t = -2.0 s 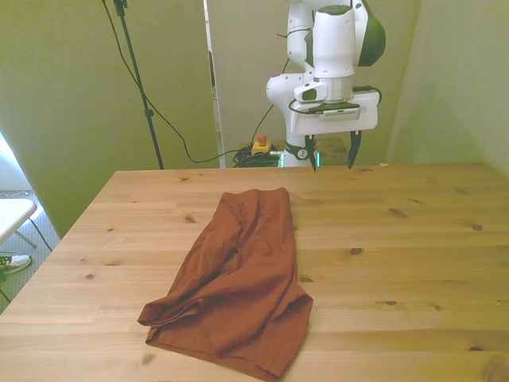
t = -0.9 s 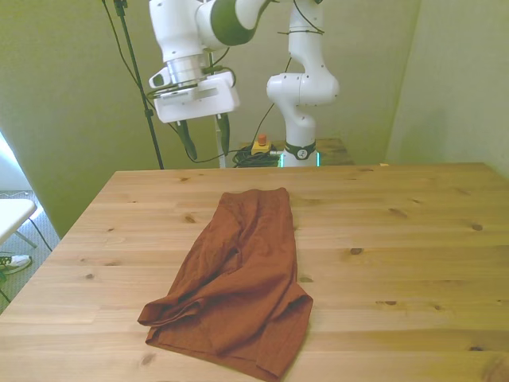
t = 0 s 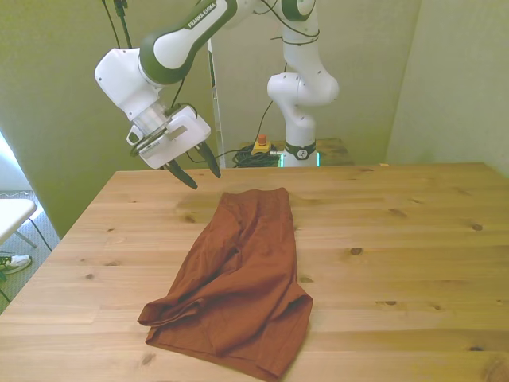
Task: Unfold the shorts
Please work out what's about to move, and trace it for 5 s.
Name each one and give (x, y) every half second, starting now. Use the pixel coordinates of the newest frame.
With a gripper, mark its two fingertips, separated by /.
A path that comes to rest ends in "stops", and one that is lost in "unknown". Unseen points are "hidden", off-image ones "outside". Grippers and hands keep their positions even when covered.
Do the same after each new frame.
rust-brown shorts: (242, 290) (242, 290) (242, 290) (242, 289) (242, 289) (243, 288) (245, 285) (249, 282) stops
gripper: (198, 185)/(219, 175) (208, 195)/(227, 182) (223, 204)/(242, 189) (229, 203)/(245, 190) (233, 200)/(240, 194) (245, 189)/(245, 189) (299, 177)/(299, 177) (327, 177)/(327, 177) (333, 173)/(342, 165) (289, 184)/(314, 173) (181, 226)/(208, 231)

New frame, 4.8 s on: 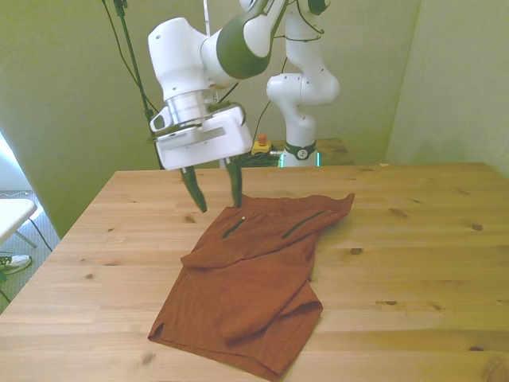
rust-brown shorts: (251, 282) (251, 282) (251, 282) (251, 282) (251, 282) (251, 282) (249, 282) (250, 281) (256, 282) (268, 285) (278, 292)
gripper: (211, 207)/(242, 203) (179, 241)/(197, 255) (185, 253)/(202, 268) (194, 257)/(212, 271) (196, 258)/(207, 266) (196, 255)/(198, 257) (192, 251)/(192, 251) (205, 255)/(205, 255) (287, 253)/(287, 253) (391, 257)/(391, 257) (425, 248)/(432, 249)

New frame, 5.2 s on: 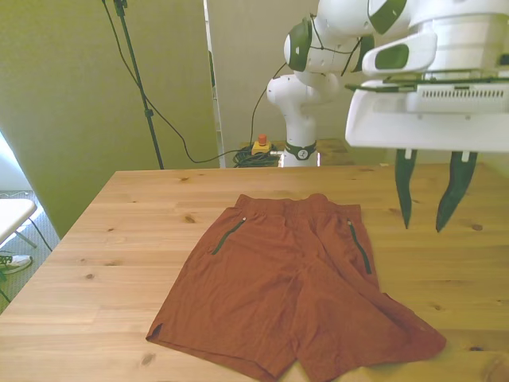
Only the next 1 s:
gripper: (409, 216)/(434, 218) (302, 178)/(341, 181) (301, 192)/(344, 190)

